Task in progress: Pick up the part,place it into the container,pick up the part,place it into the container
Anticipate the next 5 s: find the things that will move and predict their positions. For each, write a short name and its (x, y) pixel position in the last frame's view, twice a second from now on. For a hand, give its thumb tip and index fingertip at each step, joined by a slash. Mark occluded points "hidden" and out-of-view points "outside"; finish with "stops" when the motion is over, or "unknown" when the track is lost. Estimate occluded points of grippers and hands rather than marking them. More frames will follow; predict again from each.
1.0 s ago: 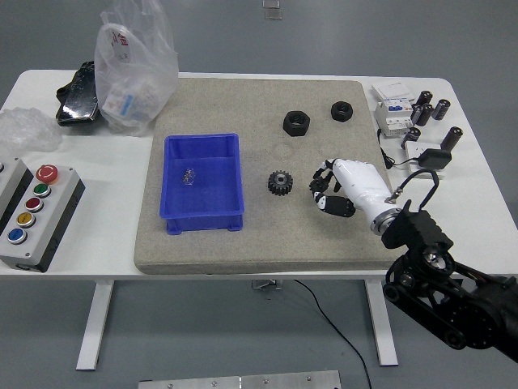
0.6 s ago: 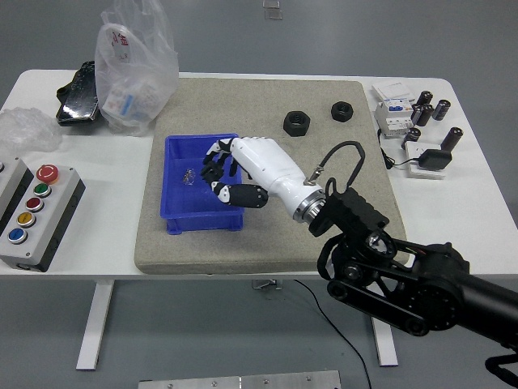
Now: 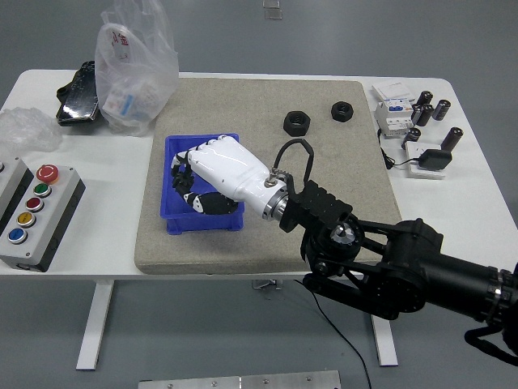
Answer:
small black gear: (183, 182) (203, 190) (179, 203) (179, 203) (179, 203) (179, 203) (179, 203) (179, 203) (179, 203) (179, 203) (181, 199)
large black gear: hidden hidden hidden (280, 182) (280, 182) (283, 186) (272, 176) (212, 186) (205, 189) (197, 203) (197, 207)
white and black robot hand: (185, 195)/(175, 171) (204, 202)/(195, 179) (207, 199)/(197, 165) (270, 183)/(268, 149) (262, 205)/(269, 163) (272, 203)/(276, 172) (263, 191)/(265, 162) (209, 207)/(201, 173) (201, 210)/(193, 175) (207, 197)/(201, 169) (237, 170)/(236, 137)

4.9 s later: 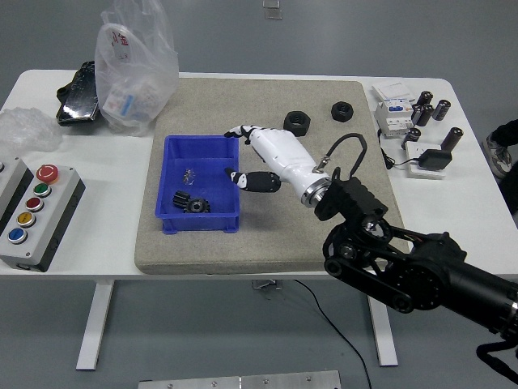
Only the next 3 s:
white and black robot hand: (227, 170)/(225, 135) (279, 167)/(282, 145) (349, 161)/(330, 126) (379, 142)/(357, 110) (396, 144)/(377, 111) (406, 145)/(385, 114) (410, 143)/(389, 113)

